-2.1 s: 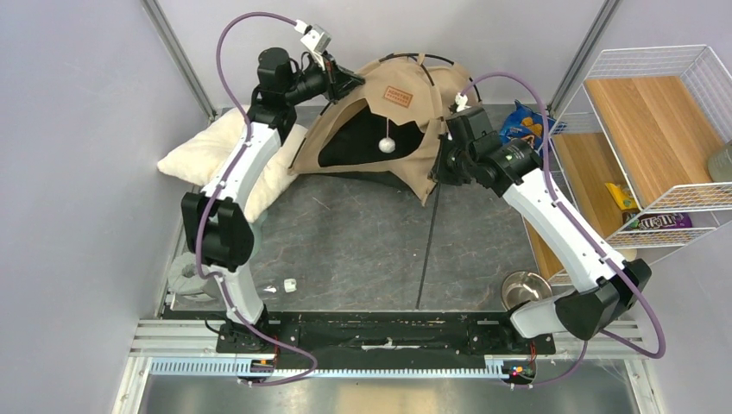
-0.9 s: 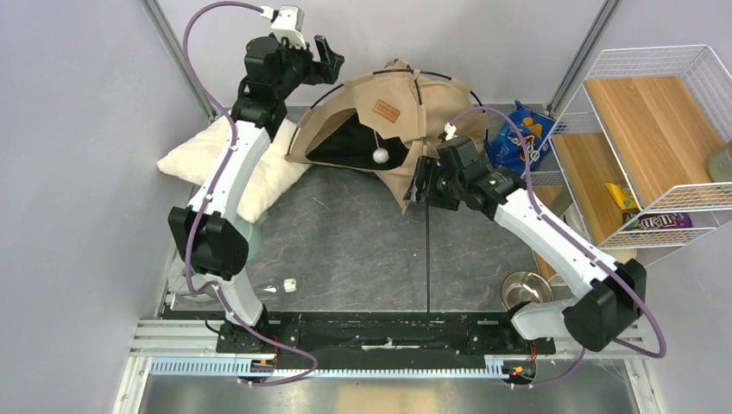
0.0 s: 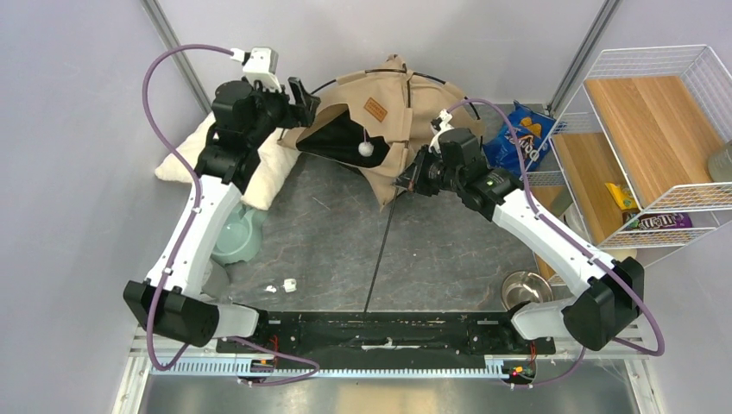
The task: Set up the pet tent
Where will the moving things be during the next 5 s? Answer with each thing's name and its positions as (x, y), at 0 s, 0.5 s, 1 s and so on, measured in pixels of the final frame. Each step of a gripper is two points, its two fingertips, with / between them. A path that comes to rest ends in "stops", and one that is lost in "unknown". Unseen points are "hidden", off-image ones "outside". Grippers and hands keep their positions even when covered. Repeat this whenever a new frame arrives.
tan fabric pet tent: (383, 127) (387, 119) (382, 112) (381, 112) (382, 112) (381, 109) stops
robot's left gripper: (290, 97)/(318, 99) (303, 134)/(327, 135) (353, 166)/(365, 170) (373, 184)/(379, 186) (380, 185)/(380, 185) (383, 177)/(383, 177) (385, 168)/(385, 168) (385, 165)/(385, 165) (381, 154)/(388, 154) (350, 138)/(363, 140) (358, 166)/(370, 173)
robot's right gripper: (395, 182)/(395, 182) (391, 141)/(391, 141) (384, 128)/(384, 128) (384, 129)/(384, 129) (376, 129)/(394, 138) (383, 174)/(398, 176) (354, 211)/(362, 210) (363, 208)/(363, 208) stops

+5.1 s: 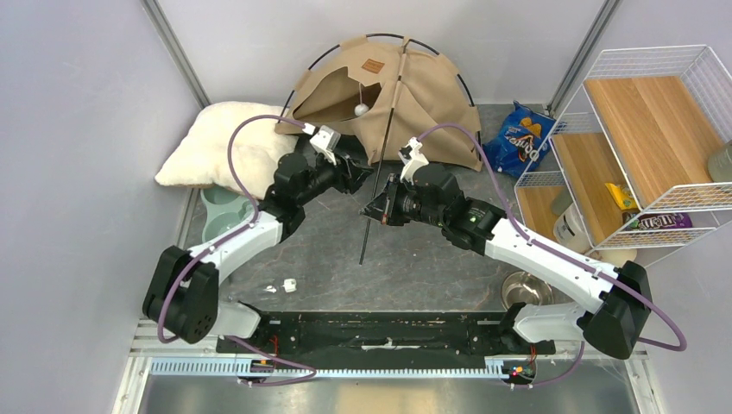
robot's left gripper: (360, 162)/(373, 169) (368, 153)/(377, 159) (374, 157)/(378, 160) (377, 160)/(377, 160) (369, 171)/(369, 171) (359, 186)/(359, 186) stops
robot's right gripper: (362, 211)/(362, 211) (362, 211)/(362, 211) (362, 211)/(362, 211) (363, 209)/(363, 209) (364, 180)/(364, 180) (363, 152)/(363, 152) (362, 150)/(362, 150) (356, 155)/(359, 156) (350, 177)/(357, 178) (349, 183)/(349, 183) (349, 180)/(351, 180)

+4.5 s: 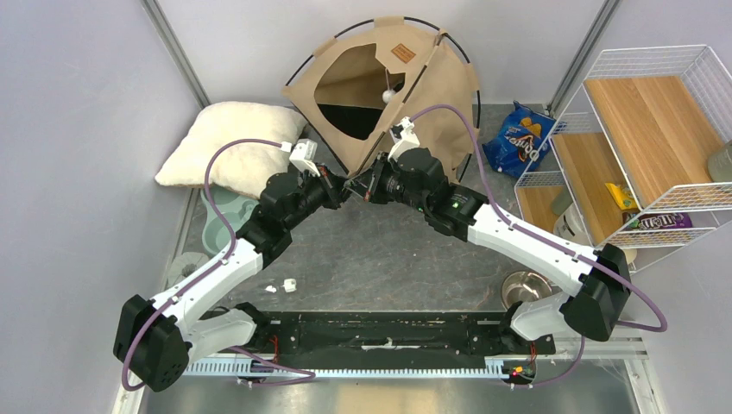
robot's right gripper: (349, 183)/(349, 183) (349, 180)/(351, 180) (352, 175)/(352, 175) (360, 161)/(360, 161) (358, 157)/(358, 157) (360, 157)/(360, 157) (358, 153)/(358, 153) (360, 157)/(360, 157) (360, 159)/(360, 159) stops

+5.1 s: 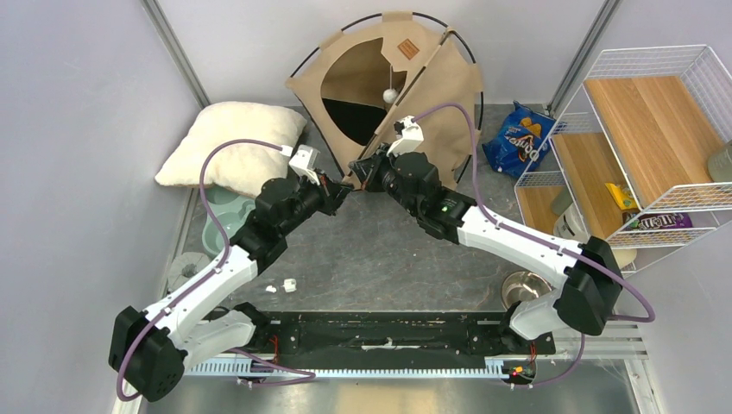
tan fabric pet tent: (387, 98) (384, 106) (384, 125) (391, 149) (392, 148) (398, 145) (401, 143) (384, 153) (407, 143) stops
robot's left gripper: (352, 185)/(352, 185) (349, 189)/(351, 190) (331, 176)/(343, 179) (314, 165)/(332, 168) (305, 162)/(324, 165) (298, 160)/(317, 163) (294, 157)/(314, 160) (293, 153)/(313, 156) (295, 151)/(316, 155) (279, 142)/(299, 139) (213, 161)/(234, 143)
robot's right gripper: (354, 163)/(354, 163) (351, 172)/(351, 172) (366, 214)/(377, 212) (389, 205)/(415, 200) (387, 133)/(407, 133) (405, 128)/(405, 128) (417, 107)/(417, 107) (414, 122)/(414, 122) (442, 118)/(448, 115) (441, 100)/(469, 92) (446, 87)/(477, 81)

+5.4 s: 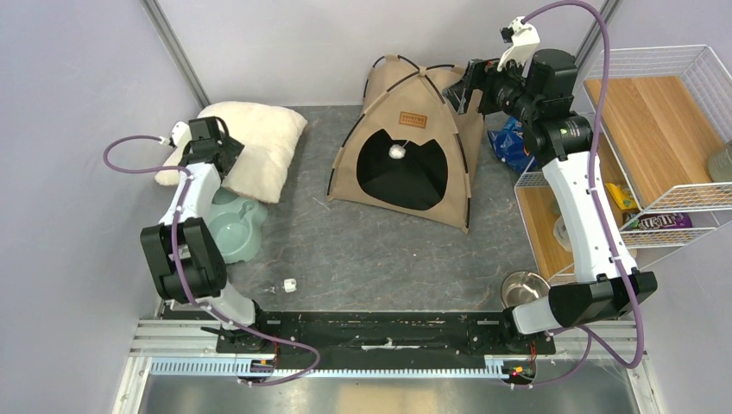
tan fabric pet tent: (407, 143) (407, 143) (407, 143) (407, 143) (407, 143) (414, 142) (422, 140) stops
white fluffy cushion: (237, 150) (239, 145) (242, 137) (243, 135) (243, 137) (271, 149) (306, 164) (296, 170) (317, 187) (363, 214) (394, 215)
robot's left gripper: (220, 175)/(234, 151) (231, 161)/(231, 161) (234, 133)/(234, 133) (236, 97)/(236, 97) (227, 115)/(227, 115) (280, 143)/(280, 143) (300, 164)/(300, 164) (293, 170)/(293, 170) (305, 183)/(305, 183) (364, 210)/(364, 210) (399, 218)/(399, 218)
robot's right gripper: (446, 90)/(477, 84) (448, 91)/(480, 84) (447, 90)/(478, 85) (439, 97)/(467, 95) (435, 102)/(460, 104) (411, 142)/(432, 145) (379, 177)/(399, 175) (344, 176)/(344, 176) (369, 193)/(369, 193) (405, 220)/(405, 220) (424, 204)/(424, 204)

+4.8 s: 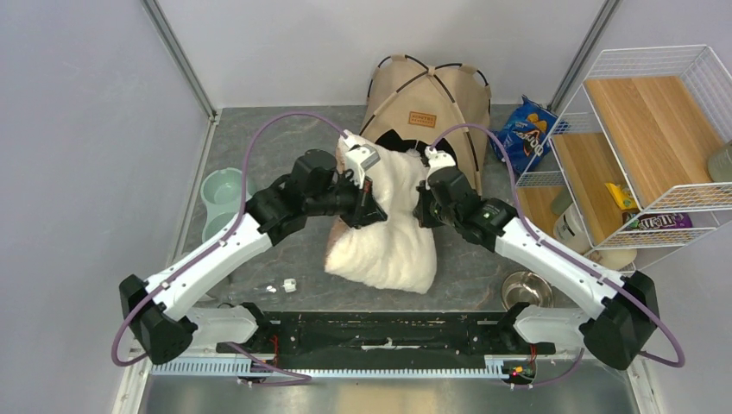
white fluffy cushion: (385, 217) (408, 211) (411, 212) (414, 212) (416, 213) (416, 214) (416, 216) (417, 216) (430, 213) (434, 206) (433, 199)
robot's left gripper: (386, 216)/(386, 216) (405, 212)/(405, 212) (403, 206)/(403, 206) (401, 204)/(401, 204) (397, 207)/(397, 207) (394, 205)/(397, 207) (361, 160)/(379, 168) (365, 137)/(378, 142) (377, 136)/(377, 136) stops
robot's right gripper: (414, 213)/(414, 213) (426, 195)/(426, 195) (419, 198)/(442, 199) (407, 183)/(432, 185) (388, 180)/(406, 182) (394, 185)/(394, 185) (398, 187)/(398, 187) (398, 189)/(398, 189) (411, 187)/(411, 187) (436, 177)/(436, 177) (444, 160)/(444, 160)

